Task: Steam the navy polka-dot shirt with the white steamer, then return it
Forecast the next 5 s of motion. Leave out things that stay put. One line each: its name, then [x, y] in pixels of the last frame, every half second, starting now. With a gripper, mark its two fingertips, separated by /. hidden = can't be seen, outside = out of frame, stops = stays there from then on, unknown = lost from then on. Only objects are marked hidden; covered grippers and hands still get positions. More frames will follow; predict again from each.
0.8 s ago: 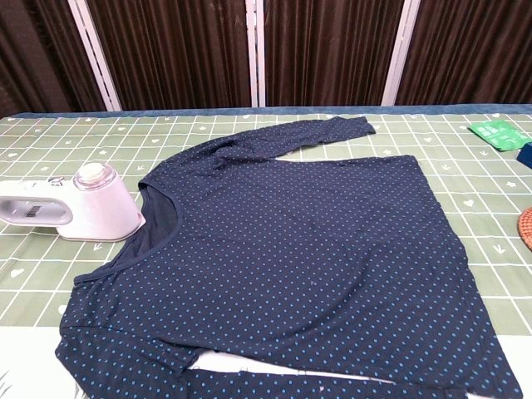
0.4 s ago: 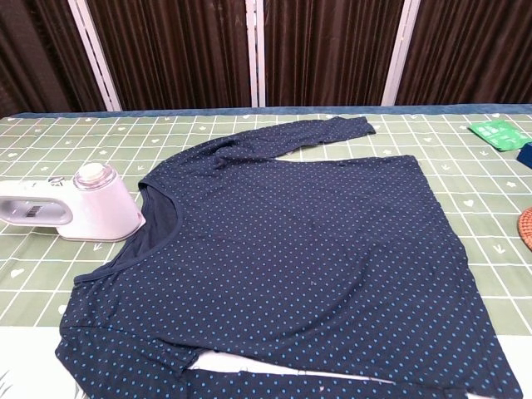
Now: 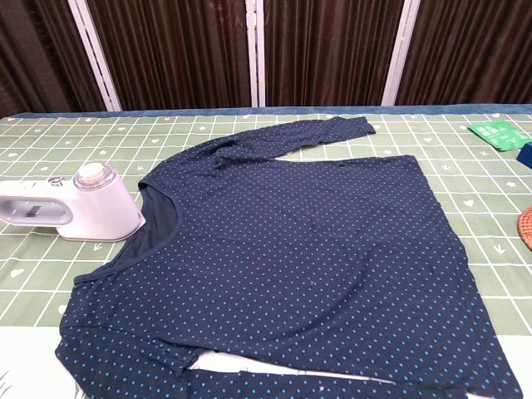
white handheld steamer: [76, 204] [76, 204] [77, 203] [81, 199] [103, 181] [184, 198] [240, 229] [247, 244] [234, 236] [229, 236] [244, 250]
black two-finger gripper: outside [41, 217]/[71, 144] [60, 208]/[91, 142] [67, 202]/[80, 172] [85, 185]/[95, 161] [164, 198]/[178, 172] [220, 223]/[235, 197] [227, 235]/[242, 211] [214, 228]/[230, 203] [208, 227]/[224, 203] [222, 239]/[240, 215]

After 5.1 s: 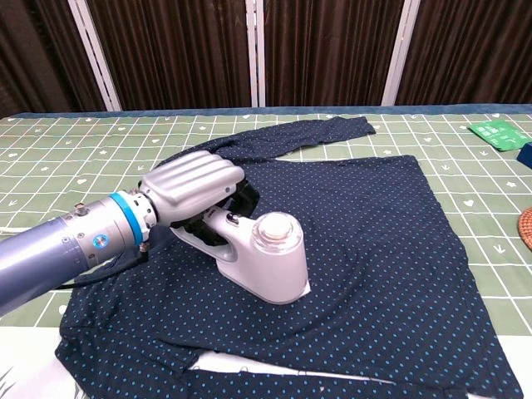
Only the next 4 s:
white handheld steamer: [250, 254] [277, 276] [250, 259] [221, 237] [187, 196] [116, 181] [82, 193] [83, 203] [83, 203]
black two-finger gripper: [228, 243]/[246, 219] [252, 261]/[272, 236] [228, 248]/[247, 224] [200, 228]/[218, 204] [170, 190]/[185, 166] [101, 180]/[113, 157] [68, 194]/[84, 160] [66, 205]/[103, 124] outside

